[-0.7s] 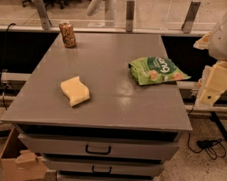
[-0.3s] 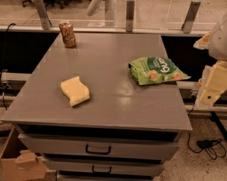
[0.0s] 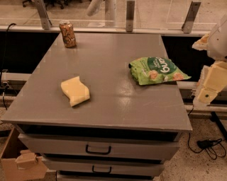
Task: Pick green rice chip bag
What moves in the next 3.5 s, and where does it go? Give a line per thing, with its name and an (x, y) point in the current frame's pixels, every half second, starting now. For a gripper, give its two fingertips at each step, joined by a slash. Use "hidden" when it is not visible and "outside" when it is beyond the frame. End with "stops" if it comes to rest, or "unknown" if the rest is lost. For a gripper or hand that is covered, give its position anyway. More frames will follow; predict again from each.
green rice chip bag: (157, 71) (157, 71) (157, 71) (157, 71) (157, 71) (154, 69) (148, 61) (143, 54)
robot gripper: (198, 105)/(193, 47) (186, 96)/(180, 47) (177, 90)/(171, 48) (169, 87)/(165, 51) (161, 85)/(159, 55) (155, 80)/(155, 58) (150, 68)/(150, 52) (147, 58)/(148, 44)

